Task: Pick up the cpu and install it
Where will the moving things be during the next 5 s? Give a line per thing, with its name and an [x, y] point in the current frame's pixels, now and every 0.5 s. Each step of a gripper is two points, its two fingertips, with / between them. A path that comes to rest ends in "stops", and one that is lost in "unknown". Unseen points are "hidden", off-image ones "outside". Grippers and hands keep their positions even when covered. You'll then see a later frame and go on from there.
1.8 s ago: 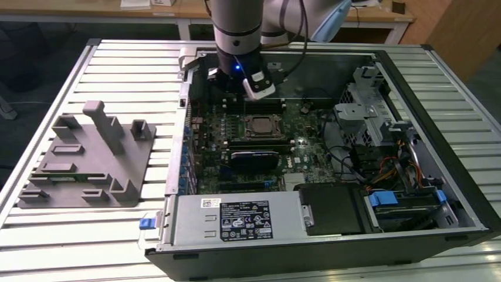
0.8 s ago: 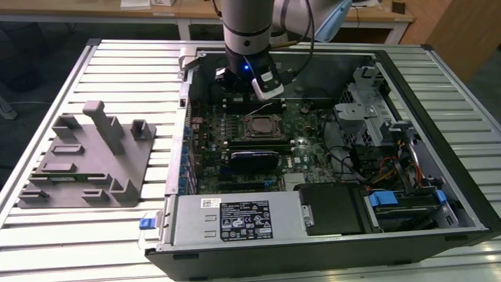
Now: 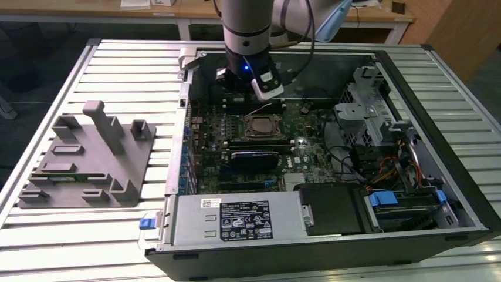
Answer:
gripper: [248, 100]/[247, 100] [250, 101]/[250, 101] [252, 102]/[252, 102] [254, 103]/[254, 103] [256, 104]/[255, 104] [257, 105]/[257, 105] stops

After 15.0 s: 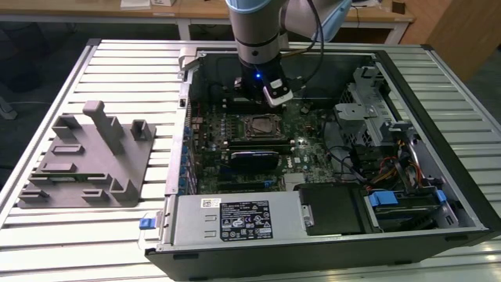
gripper: [265, 108]/[265, 108] [265, 108]/[265, 108] [265, 109]/[265, 109] [266, 112]/[265, 112] [266, 115]/[265, 115] [266, 118]/[265, 118] stops

